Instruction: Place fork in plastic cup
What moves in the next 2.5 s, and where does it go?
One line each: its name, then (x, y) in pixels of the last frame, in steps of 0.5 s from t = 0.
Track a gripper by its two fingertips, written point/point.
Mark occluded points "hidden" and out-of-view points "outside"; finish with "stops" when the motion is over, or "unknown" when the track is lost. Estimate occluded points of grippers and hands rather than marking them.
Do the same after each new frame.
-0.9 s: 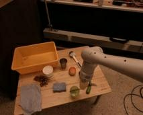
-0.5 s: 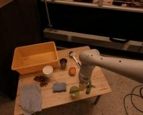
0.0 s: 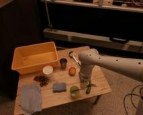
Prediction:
robot's right gripper: (81, 88)/(81, 87) (81, 87)/(81, 86) (79, 86)/(79, 85) (80, 87)/(80, 86) (80, 88)/(79, 85) (79, 92)/(79, 82)

